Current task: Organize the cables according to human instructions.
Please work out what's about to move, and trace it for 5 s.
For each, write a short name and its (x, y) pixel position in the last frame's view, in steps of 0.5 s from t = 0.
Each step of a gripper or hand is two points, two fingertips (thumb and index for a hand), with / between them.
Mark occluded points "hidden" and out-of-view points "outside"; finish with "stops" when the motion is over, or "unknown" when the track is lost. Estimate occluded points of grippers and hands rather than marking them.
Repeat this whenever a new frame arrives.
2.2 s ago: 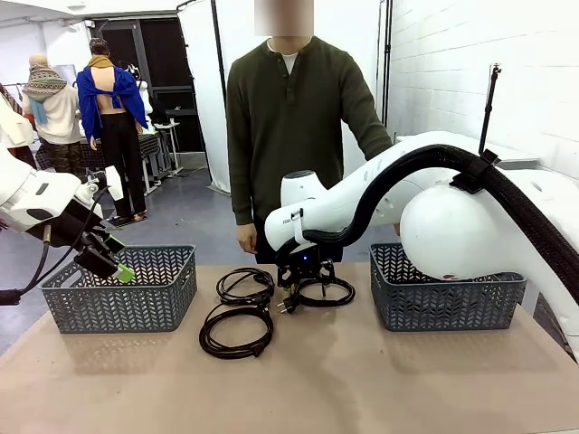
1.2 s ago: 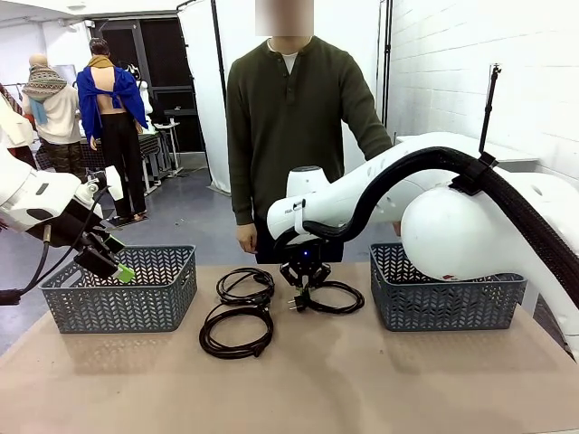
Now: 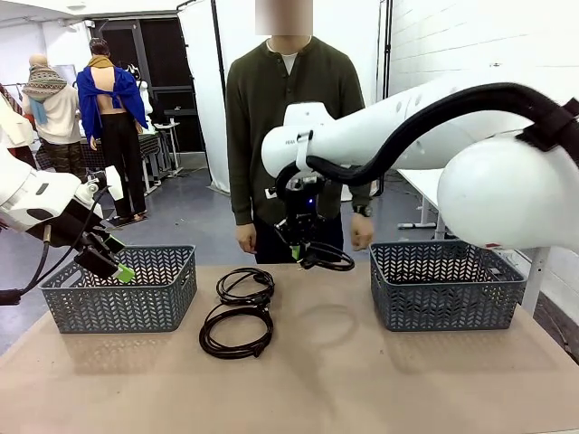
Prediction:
black coiled power cord: (326, 257) (325, 245) (327, 234) (336, 224) (344, 213) (376, 221) (409, 229) (421, 234) (421, 235) (430, 238) (432, 243)
hand on the right: (355, 244)/(356, 250) (347, 245)/(348, 250) (342, 245)/(343, 249) stops
robot's right gripper: (302, 256)/(297, 257) (317, 240)/(315, 243) (324, 242)/(322, 245) (323, 241)/(322, 244) (352, 217)/(352, 220) (401, 216)/(402, 220) (426, 233)/(428, 236) (428, 242)/(430, 245) (428, 242)/(431, 246) (439, 244)/(441, 248) (438, 254)/(440, 257)

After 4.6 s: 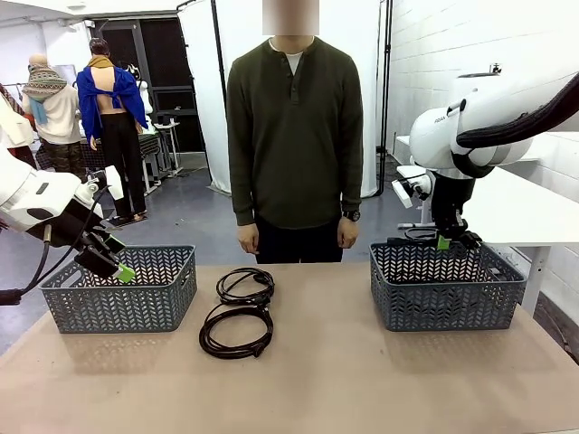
black coiled power cord: (432, 239) (432, 245) (431, 250) (431, 274) (431, 283) stops
hand on the left: (255, 250)/(255, 254) (255, 250)/(255, 254) (254, 250)/(254, 254) (254, 249)/(254, 253) (255, 249)/(255, 254) (255, 250)/(255, 254) (254, 250)/(254, 254) (255, 249)/(255, 254) (256, 249)/(256, 254) (257, 249)/(257, 253) (244, 247)/(241, 252)
robot's right gripper: (440, 246)/(442, 249) (438, 255)/(441, 258) (438, 260)/(442, 265) (436, 256)/(447, 270) (436, 247)/(452, 268) (436, 247)/(453, 267) (429, 241)/(440, 261) (403, 243)/(403, 263) (393, 260)/(386, 282) stops

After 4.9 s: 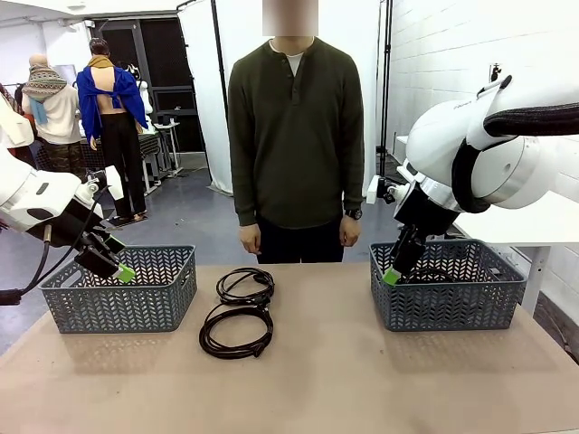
hand on the left: (258, 249)/(257, 254) (190, 238)/(178, 243) (176, 238)/(161, 245) (176, 239)/(160, 246) (176, 239)/(160, 246) (176, 239)/(161, 246) stops
hand on the right: (342, 242)/(344, 246) (345, 243)/(347, 247) (358, 242)/(360, 246) (370, 241)/(373, 245) (370, 241)/(373, 246) (361, 242)/(363, 246) (345, 243)/(347, 246) stops
robot's left gripper: (131, 277)/(123, 251) (131, 277)/(123, 251) (131, 277)/(123, 251) (131, 277)/(123, 251) (131, 277)/(123, 251) (153, 273)/(145, 249) (196, 266)/(181, 248) (207, 270)/(191, 254) (209, 269)/(191, 254) (230, 285)/(201, 276) (255, 292)/(223, 287)

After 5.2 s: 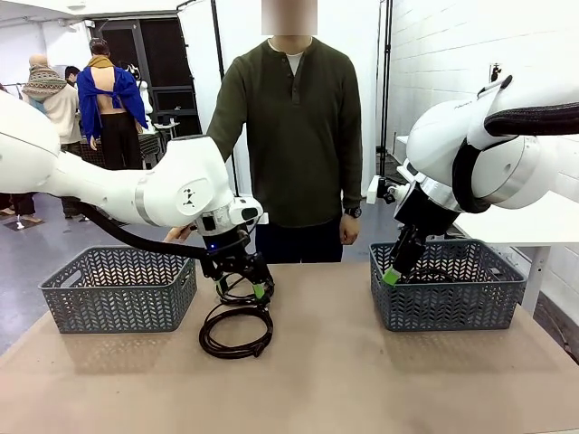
robot's left gripper: (260, 296)/(227, 292) (261, 300)/(229, 295) (261, 299)/(229, 295) (267, 305)/(232, 302) (277, 324)/(240, 321) (280, 330)/(242, 328) (284, 332)/(246, 330) (283, 333)/(245, 332) (285, 333)/(247, 333) (281, 338)/(250, 338) (271, 337)/(258, 337)

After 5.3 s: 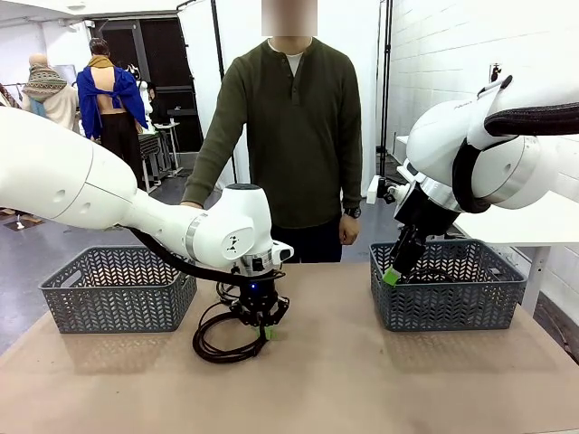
thin black coiled cable: (231, 335) (227, 311) (222, 288) (207, 260) (179, 229) (166, 231) (169, 232) (169, 232) (158, 231) (147, 232) (133, 254)
hand on the left: (175, 242)/(160, 249) (198, 242)/(187, 248) (220, 242)/(214, 248) (243, 242)/(240, 247) (255, 242)/(253, 247) stops
robot's left gripper: (267, 337)/(262, 337) (267, 334)/(262, 334) (260, 299)/(255, 299) (245, 259)/(240, 258) (208, 241)/(205, 240) (182, 247)/(180, 245) (185, 248)/(183, 246) (185, 248)/(183, 246) (169, 248)/(168, 245) (149, 251)/(149, 249) (131, 268)/(132, 266)

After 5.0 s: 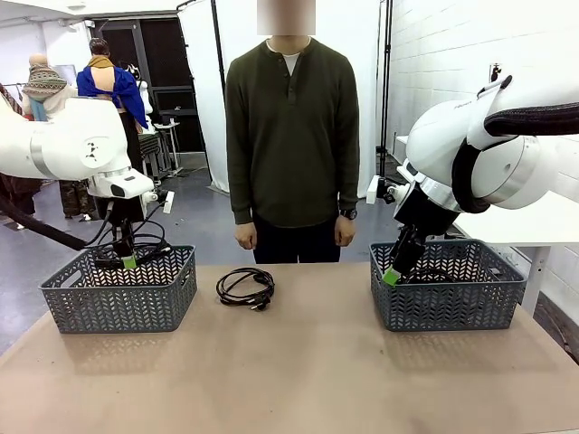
thin black coiled cable: (133, 254) (132, 269) (130, 268) (128, 297) stops
robot's left gripper: (131, 268)/(132, 266) (128, 284)/(129, 281) (127, 282)/(128, 279) (124, 286)/(127, 277) (123, 282)/(125, 264) (123, 284)/(126, 263) (123, 284)/(126, 263) (123, 284)/(126, 263) (124, 281)/(127, 260) (130, 248)/(132, 228) (133, 242)/(130, 224)

